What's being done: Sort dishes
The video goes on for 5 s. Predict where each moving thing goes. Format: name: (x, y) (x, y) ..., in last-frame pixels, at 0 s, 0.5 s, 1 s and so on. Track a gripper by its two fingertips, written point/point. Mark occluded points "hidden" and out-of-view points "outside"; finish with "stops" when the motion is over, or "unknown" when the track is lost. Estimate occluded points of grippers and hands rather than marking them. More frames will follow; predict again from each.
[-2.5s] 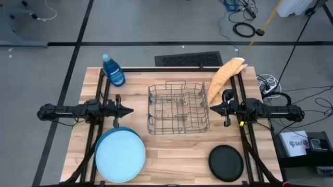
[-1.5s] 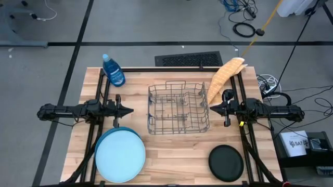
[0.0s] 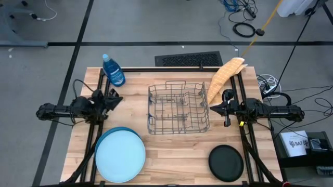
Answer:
light blue plate: (120, 156) (120, 156) (120, 156) (120, 156) (120, 156) (120, 156) (119, 156) (123, 156) (127, 155) stops
darker blue plate: (119, 152) (119, 152) (119, 152) (119, 152) (119, 152) (119, 152) (119, 153) (122, 154) (126, 155) stops
robot's left gripper: (123, 99)/(123, 99) (135, 110)/(135, 110) (141, 129)/(140, 131) (140, 140)/(137, 145) (145, 144)/(141, 148) (145, 143)/(141, 147) (145, 143)/(141, 146) (143, 143)/(143, 144) (145, 136)/(145, 137) (145, 133)/(143, 136) (141, 132)/(139, 136)

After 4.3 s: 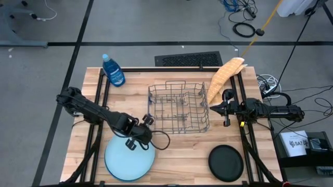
light blue plate: (130, 155) (130, 155) (130, 155) (130, 155) (129, 155) (129, 152) (129, 150) (128, 147) stops
robot's left gripper: (149, 133)/(147, 135) (143, 140)/(141, 143) (139, 126)/(137, 132) (141, 128)/(138, 134) (142, 128)/(140, 134) (142, 130)/(139, 135) (142, 128)/(140, 132) (141, 126)/(141, 126) (142, 124)/(142, 124) (144, 125)/(144, 125) (124, 118)/(124, 123)

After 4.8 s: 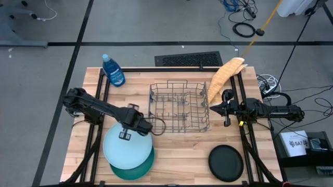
light blue plate: (128, 145) (128, 145) (128, 145) (128, 145) (128, 146) (127, 147) (124, 150) (125, 148) (132, 141) (137, 133) (147, 127)
robot's left gripper: (130, 121)/(129, 122) (115, 118)/(118, 125) (113, 125)/(116, 131) (111, 125)/(114, 131) (113, 128)/(115, 134) (114, 131)/(115, 133) (114, 131)/(114, 131) (117, 126)/(117, 126) (123, 119)/(123, 119) (127, 113)/(127, 113) (136, 108)/(136, 108)

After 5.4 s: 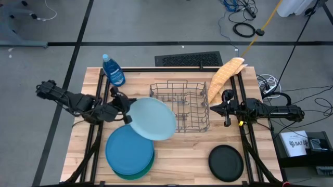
light blue plate: (151, 118) (153, 105) (159, 103) (161, 104) (161, 104) (161, 103) (162, 99) (163, 90) (154, 92) (146, 92) (145, 93)
robot's left gripper: (137, 99)/(137, 99) (141, 86)/(141, 86) (150, 88)/(150, 88) (144, 98)/(144, 104) (146, 110)/(143, 115) (149, 107)/(147, 111) (148, 108)/(148, 108) (153, 104)/(153, 104) (150, 109)/(150, 109) (147, 108)/(147, 108) (145, 107)/(146, 107)

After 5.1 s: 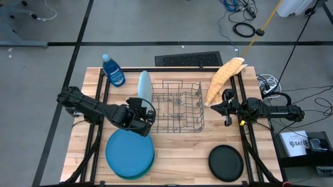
light blue plate: (145, 94) (144, 97) (144, 98) (143, 99) (143, 99) (142, 100) stops
robot's left gripper: (146, 108)/(146, 108) (146, 111)/(147, 111) (145, 112)/(148, 113) (141, 110)/(144, 111) (140, 109)/(144, 110) (136, 109)/(146, 114) (133, 106)/(143, 112) (131, 103)/(141, 110) (126, 97)/(135, 106) (132, 110)/(137, 122) (130, 147)/(131, 158)

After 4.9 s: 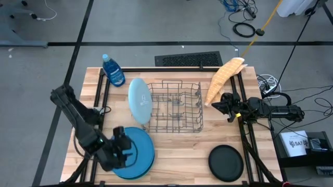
darker blue plate: (130, 152) (130, 152) (130, 152) (130, 152) (130, 152) (130, 152) (127, 150) (121, 149) (126, 147) (127, 149) (128, 149)
robot's left gripper: (132, 143)/(133, 154) (125, 162)/(124, 174) (127, 166)/(126, 178) (120, 169)/(118, 181) (115, 169)/(114, 181) (115, 165)/(113, 174) (112, 168)/(111, 171) (112, 173)/(112, 173) (121, 170)/(120, 172) (123, 167)/(122, 171) (125, 168)/(124, 172)

